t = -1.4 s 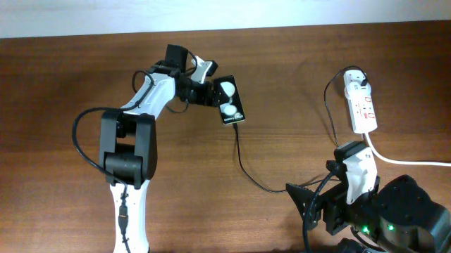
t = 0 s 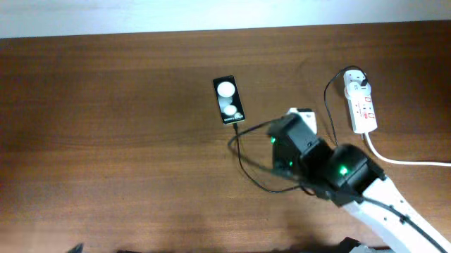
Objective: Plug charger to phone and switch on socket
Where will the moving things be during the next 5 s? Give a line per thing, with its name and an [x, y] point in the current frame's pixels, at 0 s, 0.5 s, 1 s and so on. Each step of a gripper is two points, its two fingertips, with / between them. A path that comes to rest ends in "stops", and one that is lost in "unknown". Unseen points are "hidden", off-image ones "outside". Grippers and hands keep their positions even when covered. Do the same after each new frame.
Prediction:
robot's left gripper: [89, 237]/outside outside outside outside outside outside outside [94, 206]/[148, 217] [127, 155]/[166, 164] [120, 158]/[159, 162] [120, 158]/[159, 162]
robot's right gripper: [287, 152]/[287, 152] [382, 105]/[382, 105] [370, 97]/[370, 97] [362, 103]/[362, 103] [373, 96]/[373, 96] [358, 107]/[358, 107] [382, 90]/[382, 90] [364, 94]/[364, 94] [389, 118]/[389, 118] [390, 126]/[402, 129] [370, 122]/[420, 133]

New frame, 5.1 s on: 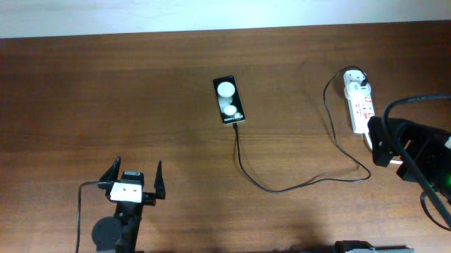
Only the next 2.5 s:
robot's right gripper: [370, 122]/[420, 133] [377, 140]/[428, 149] [347, 142]/[388, 149] [385, 180]/[433, 190] [355, 138]/[394, 141] [346, 139]/[382, 143]

